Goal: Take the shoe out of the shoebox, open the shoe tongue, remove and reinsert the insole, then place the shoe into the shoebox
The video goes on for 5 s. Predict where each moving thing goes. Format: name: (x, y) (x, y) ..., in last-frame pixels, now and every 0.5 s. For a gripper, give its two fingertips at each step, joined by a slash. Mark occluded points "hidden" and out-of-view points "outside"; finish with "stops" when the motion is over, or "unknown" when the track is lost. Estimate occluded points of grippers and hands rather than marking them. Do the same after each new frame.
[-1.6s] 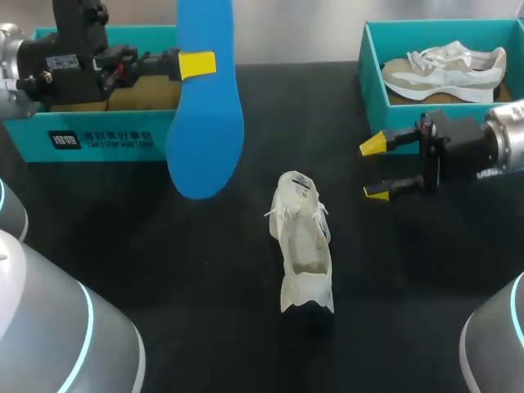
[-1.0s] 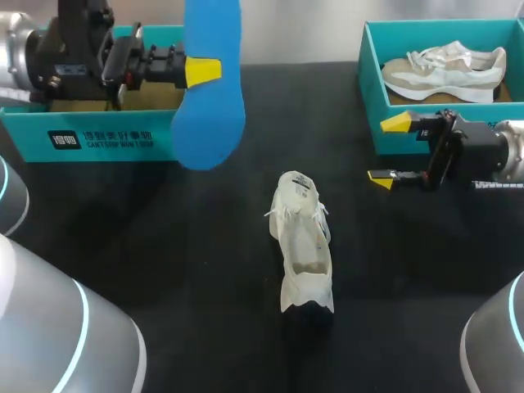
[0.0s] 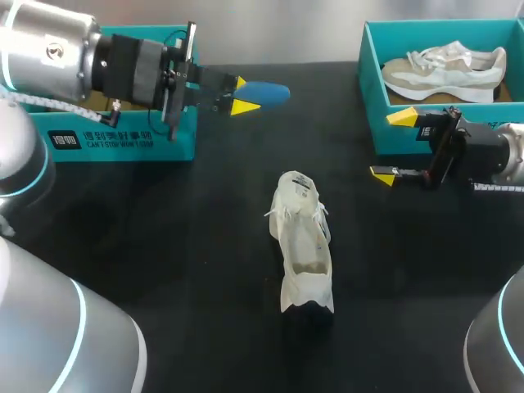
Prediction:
black and blue insole: (252, 93) (259, 108) (267, 124) (271, 136) (272, 144) (277, 153) (282, 159) (285, 162) stops
robot's left gripper: (260, 95)/(259, 98) (266, 114)/(266, 118) (278, 132)/(277, 135) (277, 144)/(277, 146) (280, 155)/(279, 157) (283, 164)/(283, 165) (291, 169)/(291, 170) (295, 172)/(294, 173) stops
robot's right gripper: (386, 118)/(370, 163) (387, 116)/(371, 160) (386, 115)/(371, 160) (386, 115)/(371, 159) (371, 118)/(356, 161) (362, 118)/(349, 160) (336, 113)/(324, 155) (316, 118)/(309, 150) (308, 130)/(304, 149) (299, 134)/(296, 147) (296, 141)/(294, 149)

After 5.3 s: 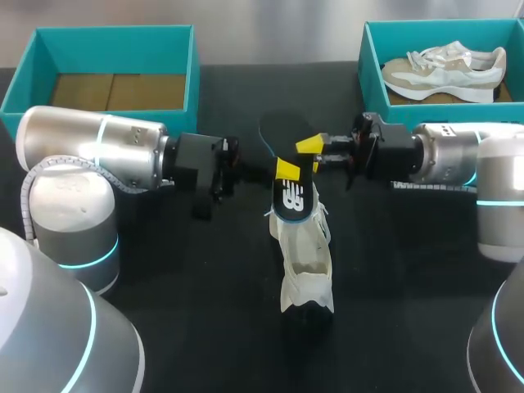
black and blue insole: (288, 165) (287, 160) (289, 164) (292, 168) (291, 173) stops
robot's left gripper: (298, 170)/(297, 172) (297, 171)/(296, 172) (296, 166)/(292, 179) (261, 152)/(253, 193) (232, 107)/(213, 153) (241, 67)/(202, 110) (273, 57)/(221, 89) (313, 63)/(253, 72) (319, 81)/(260, 76) (297, 94)/(236, 97) (263, 89)/(206, 109)
robot's right gripper: (294, 144)/(293, 151) (289, 145)/(289, 147) (289, 146)/(289, 148) (297, 153)/(297, 155) (292, 162)/(291, 164) stops

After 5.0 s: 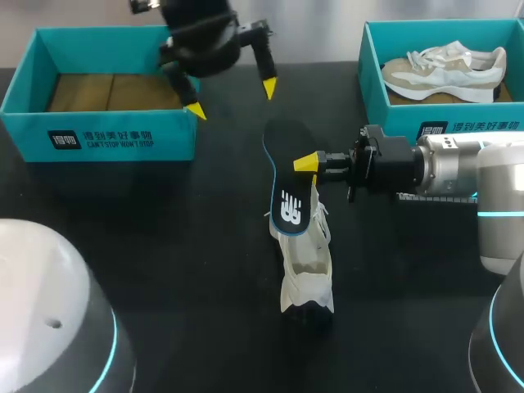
robot's left gripper: (263, 89)/(206, 109) (258, 81)/(215, 120) (244, 78)/(219, 126) (224, 95)/(224, 141) (220, 107)/(238, 146) (238, 111)/(241, 155) (261, 128)/(255, 168) (281, 136)/(278, 155) (295, 139)/(293, 148) (300, 141)/(298, 149) (301, 143)/(300, 146)

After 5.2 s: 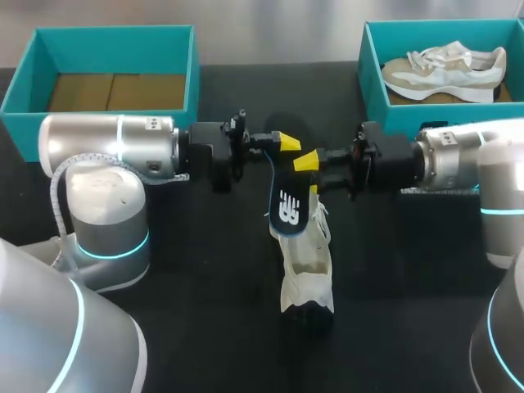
black and blue insole: (288, 174) (275, 188) (260, 223) (259, 233) (257, 242) (251, 251) (254, 255) (258, 260) (264, 266) (268, 270) (270, 271)
robot's left gripper: (299, 142)/(298, 144) (287, 153)/(287, 156) (274, 181)/(274, 184) (267, 184)/(266, 187) (276, 197)/(275, 200) (276, 218)/(276, 222) (284, 224)/(284, 228) (287, 233)/(287, 237) (296, 253)/(296, 256) (297, 255)/(297, 259) (296, 257)/(296, 261)
robot's right gripper: (291, 162)/(291, 175) (322, 150)/(324, 182) (334, 157)/(337, 179) (343, 162)/(348, 175) (349, 182)/(353, 179) (348, 209)/(355, 193) (345, 234)/(353, 204) (341, 249)/(349, 209) (332, 271)/(336, 226) (330, 277)/(330, 232) (333, 276)/(332, 232)

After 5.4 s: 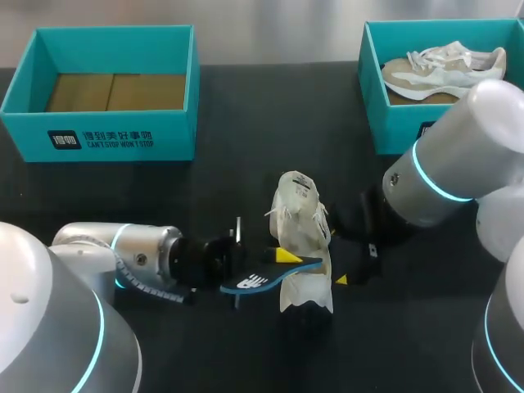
black and blue insole: (271, 273) (277, 271) (285, 273) (291, 275) (293, 273) (295, 273) (299, 271) (301, 268) (303, 264) (302, 261) (302, 258)
robot's left gripper: (300, 260)/(300, 264) (304, 259)/(304, 263) (313, 262)/(313, 265) (318, 261)/(318, 265) (316, 261)/(316, 264) (314, 258)/(314, 261) (318, 256)/(318, 259) (316, 254)/(316, 257) (314, 253)/(314, 256) (311, 252)/(311, 255) (308, 251)/(307, 254)

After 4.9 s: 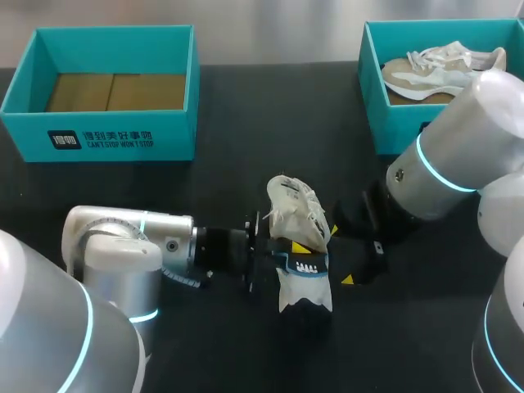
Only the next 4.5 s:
black and blue insole: (301, 258) (304, 261) (307, 263) (307, 262) (305, 257) (303, 251) (303, 248) (304, 248) stops
robot's left gripper: (308, 251)/(308, 254) (315, 250)/(315, 253) (314, 251)/(313, 257) (318, 248)/(318, 260) (319, 255)/(319, 259) (311, 254)/(311, 257) (310, 250)/(310, 253) (315, 244)/(314, 253) (320, 245)/(320, 253) (314, 247)/(314, 251)

